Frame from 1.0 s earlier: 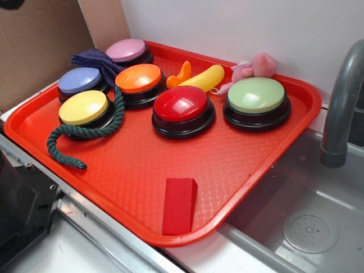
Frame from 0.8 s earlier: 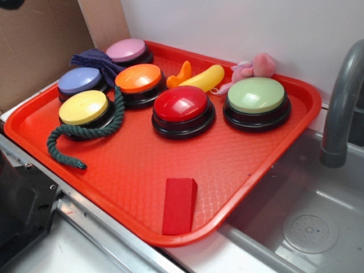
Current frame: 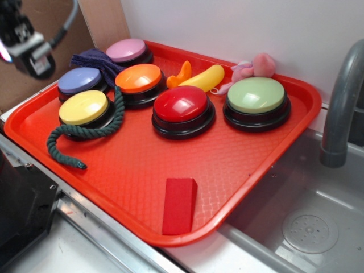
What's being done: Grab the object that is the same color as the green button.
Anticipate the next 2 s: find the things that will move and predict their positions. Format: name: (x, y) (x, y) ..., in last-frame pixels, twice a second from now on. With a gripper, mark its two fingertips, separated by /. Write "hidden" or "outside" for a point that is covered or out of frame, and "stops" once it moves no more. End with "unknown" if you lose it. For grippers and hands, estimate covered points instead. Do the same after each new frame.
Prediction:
robot's right gripper: (14, 57)/(42, 68) (21, 99)/(52, 111) (28, 121)/(59, 134) (37, 136)/(68, 147) (47, 135)/(63, 141)

